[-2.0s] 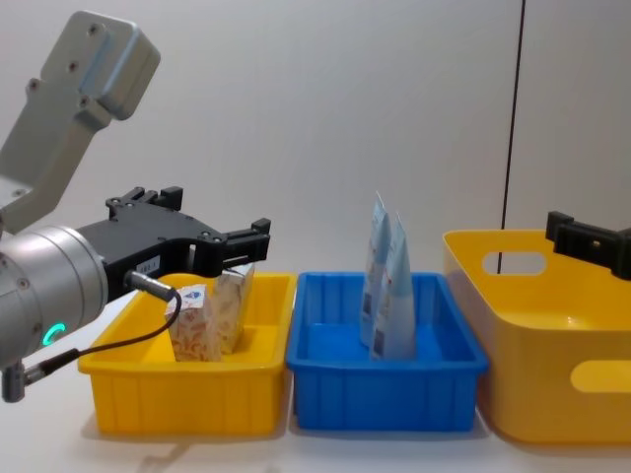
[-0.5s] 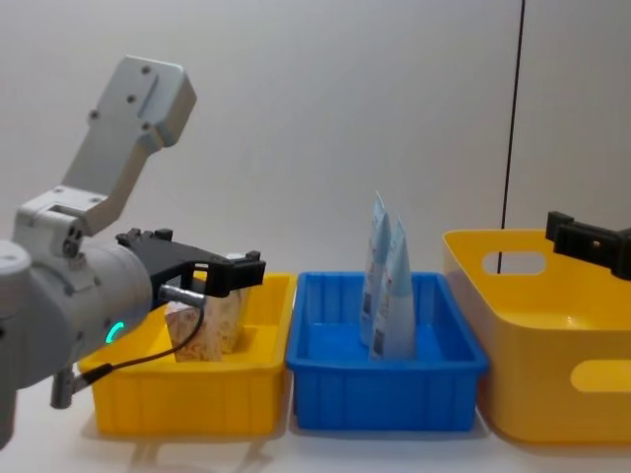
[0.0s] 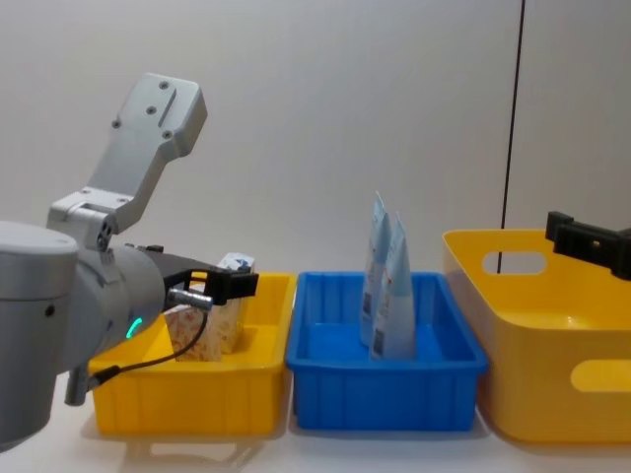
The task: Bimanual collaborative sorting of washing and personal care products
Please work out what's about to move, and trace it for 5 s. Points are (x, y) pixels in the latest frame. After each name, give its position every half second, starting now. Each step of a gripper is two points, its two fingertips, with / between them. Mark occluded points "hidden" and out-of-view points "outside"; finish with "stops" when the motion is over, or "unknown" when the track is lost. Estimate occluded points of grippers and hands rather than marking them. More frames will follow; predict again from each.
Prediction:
red floral tissue pack: (195, 330) (195, 330) (195, 330) (195, 330) (195, 330) (195, 330) (194, 330) (191, 330) (192, 303) (196, 258) (200, 214)
left gripper: (157, 255)/(247, 277) (145, 267)/(238, 286) (147, 271)/(238, 285) (150, 282)/(239, 293) (154, 295)/(241, 304) (156, 303)/(242, 312) (160, 308)/(236, 316) (168, 312)/(221, 317) (174, 284)/(216, 289) (177, 238)/(218, 242) (180, 191)/(221, 195)

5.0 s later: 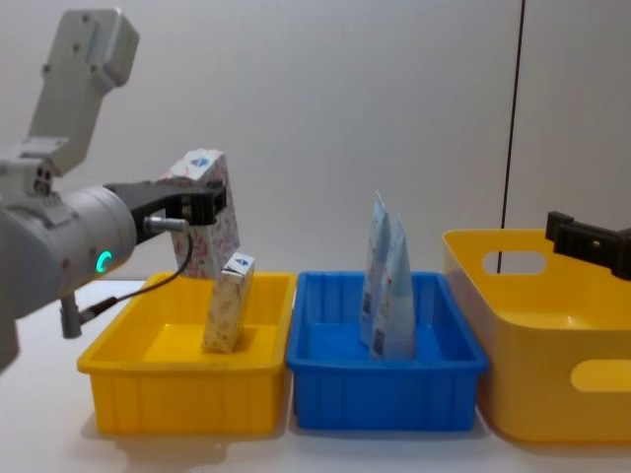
red floral tissue pack: (200, 214) (231, 211) (263, 207) (294, 204) (378, 225) (440, 239) (436, 261) (414, 275) (404, 280) stops
left gripper: (180, 191)/(221, 195) (210, 181)/(251, 189) (239, 171)/(281, 183) (268, 162)/(312, 177) (356, 174)/(392, 199) (420, 185)/(451, 216) (415, 203)/(444, 237) (393, 214)/(421, 251) (385, 217)/(412, 256) stops
right gripper: (550, 226)/(629, 216) (550, 226)/(629, 216) (550, 226)/(629, 216) (550, 226)/(629, 216) (550, 226)/(629, 216) (550, 226)/(629, 216) (550, 226)/(629, 216) (550, 226)/(629, 216) (545, 221)/(629, 211) (521, 204)/(602, 192) (503, 195)/(566, 181)

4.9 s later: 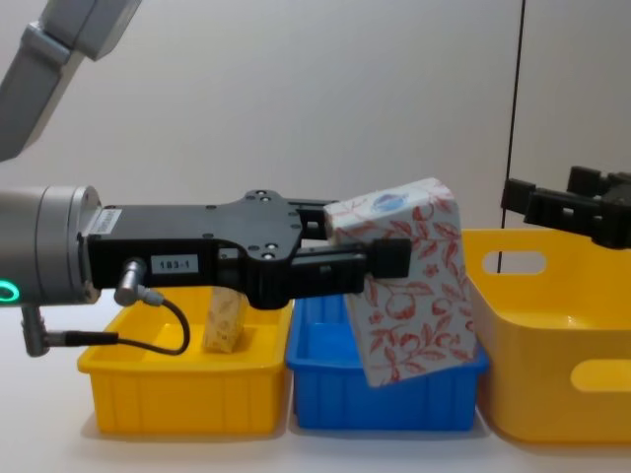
right gripper: (505, 194)/(572, 180) (496, 200)/(540, 182) (500, 229)/(515, 202) (526, 268)/(500, 228) (535, 293)/(484, 243) (520, 298)/(466, 242) (503, 307)/(446, 243) (469, 314)/(421, 247) (440, 315)/(399, 251) (416, 337)/(382, 277) (385, 324)/(369, 280)

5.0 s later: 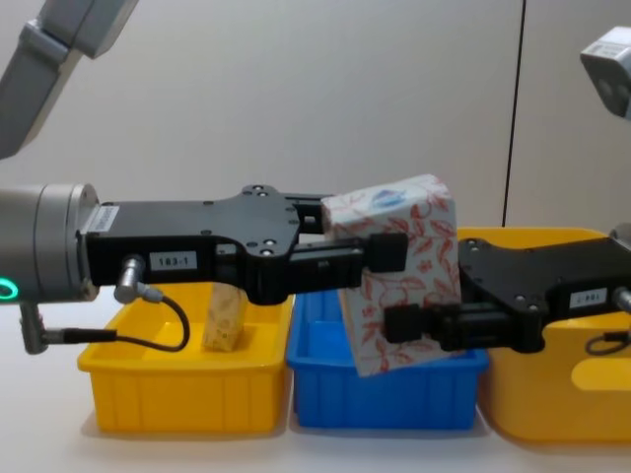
red floral tissue pack: (393, 274) (387, 259) (417, 240) (502, 231) (576, 207) (612, 190) (615, 193) (601, 203) (587, 213) (547, 217) (533, 249)
left gripper: (379, 213)/(406, 252) (381, 212)/(416, 262) (381, 213)/(418, 279) stops
right gripper: (385, 324)/(369, 280) (378, 308)/(362, 266) (406, 289)/(391, 246) (487, 281)/(478, 241) (555, 252)/(556, 220) (595, 227)/(605, 201) (604, 224)/(624, 204) (585, 230)/(614, 216) (566, 236)/(603, 228) (527, 239)/(564, 234) (514, 224)/(565, 217)

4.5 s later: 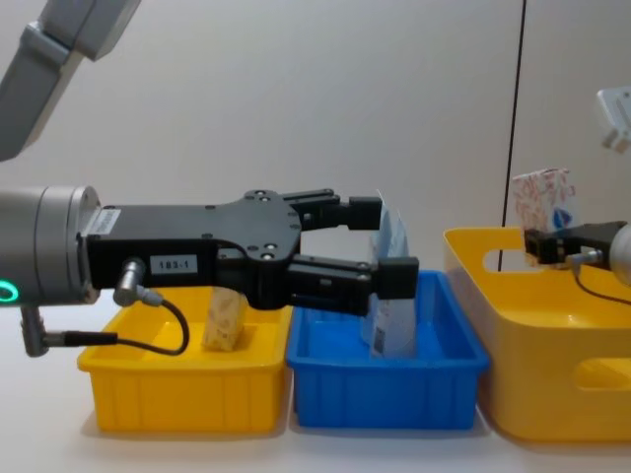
red floral tissue pack: (547, 217) (533, 249) (518, 281) (507, 306) (507, 306) (507, 306) (507, 306) (507, 306) (507, 306) hidden hidden
right gripper: (527, 239)/(564, 234) (514, 224)/(565, 217) (501, 208)/(566, 200) (489, 187)/(566, 178) (479, 174)/(555, 165) (462, 199)/(542, 187) (445, 230)/(528, 213) (420, 257)/(503, 238) (388, 270)/(471, 246) (363, 272)/(446, 249) (358, 272)/(432, 251)

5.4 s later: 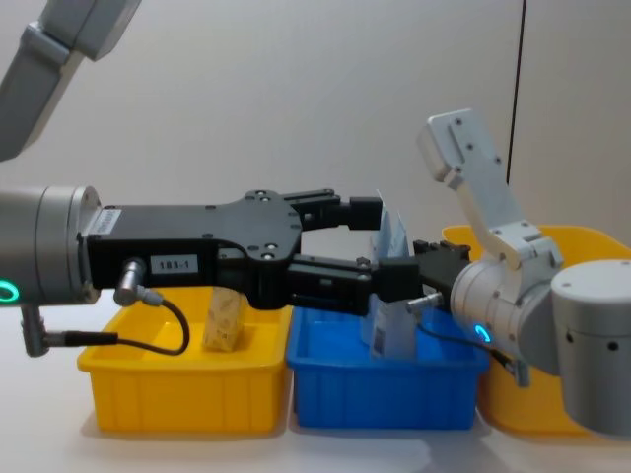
light blue and white tube: (394, 298) (397, 295) (400, 292) (399, 249) (428, 179) (494, 149) (550, 166) (580, 221) (605, 283) (615, 306) (622, 318)
right gripper: (359, 270)/(419, 252) (371, 258)/(412, 246) (383, 246)/(405, 241) (391, 199)/(408, 195) (426, 124)/(441, 120) (493, 89)/(508, 86) (545, 104)/(560, 100) (564, 151)/(584, 143) (576, 204)/(602, 192) (564, 183)/(605, 169) (544, 142)/(605, 129)

